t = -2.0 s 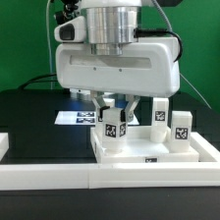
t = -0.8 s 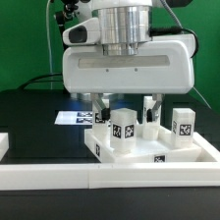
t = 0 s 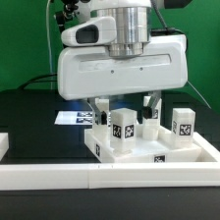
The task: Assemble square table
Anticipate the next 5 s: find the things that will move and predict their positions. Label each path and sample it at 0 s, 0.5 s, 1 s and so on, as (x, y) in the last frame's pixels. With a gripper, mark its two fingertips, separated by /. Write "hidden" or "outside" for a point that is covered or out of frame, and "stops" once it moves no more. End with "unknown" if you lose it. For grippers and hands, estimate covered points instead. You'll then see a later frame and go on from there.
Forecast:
white square tabletop: (140, 147) (140, 147) (140, 147) (140, 147) (138, 146) (134, 145) stops
white table leg with tags: (123, 131) (124, 132) (124, 132) (124, 132) (126, 132) (131, 132) (134, 133) stops
white table leg with tags: (183, 129) (183, 129) (183, 128) (184, 128) (181, 126) (177, 123) stops
white table leg with tags: (152, 118) (152, 118) (151, 118) (151, 118) (145, 117) (135, 117) (132, 117) stops
white table leg with tags: (101, 121) (101, 121) (101, 121) (101, 121) (97, 121) (93, 121) stops
gripper: (105, 124)/(144, 118) (105, 125)/(140, 118) (115, 123)/(131, 120) (115, 122)/(133, 122) (118, 121)/(133, 124) (126, 121)/(135, 125) (128, 121)/(137, 125) (119, 120)/(152, 125) (117, 123)/(157, 123) (116, 125)/(156, 121) (126, 124)/(143, 122)

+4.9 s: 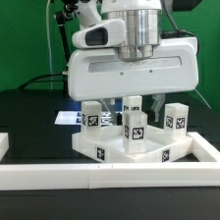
white table leg with tags: (135, 133) (135, 133) (140, 133) (147, 133) (156, 134) (158, 134) stops
white table leg with tags: (176, 122) (176, 122) (175, 121) (174, 119) stops
white table leg with tags: (132, 117) (131, 117) (127, 116) (123, 116) (121, 116) stops
white table leg with tags: (91, 121) (91, 121) (91, 122) (93, 123) (97, 125) stops
gripper: (120, 125)/(149, 121) (126, 124)/(144, 122) (129, 123)/(146, 124) (139, 122)/(152, 125) (149, 122)/(157, 126) (149, 120)/(163, 127) (147, 121)/(178, 126) (140, 123)/(179, 123) (138, 125)/(178, 123) (148, 124)/(166, 123) (147, 124)/(165, 124)

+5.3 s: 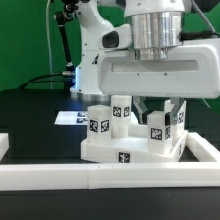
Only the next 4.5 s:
white table leg with tags: (159, 134) (165, 134) (168, 134) (169, 134) (169, 134) (169, 134) (169, 134) (171, 134) (169, 134) (168, 134)
white table leg with tags: (99, 126) (102, 127) (104, 128) (104, 128) (104, 128) (104, 128) (104, 128) (105, 128) (105, 128) (104, 127)
gripper: (151, 123)/(167, 124) (157, 122)/(168, 125) (162, 122)/(169, 126) (155, 120)/(181, 127) (151, 122)/(188, 124) (150, 123)/(191, 122) (151, 124)/(191, 121) (162, 123)/(180, 122) (162, 122)/(180, 123) (158, 121)/(173, 124)

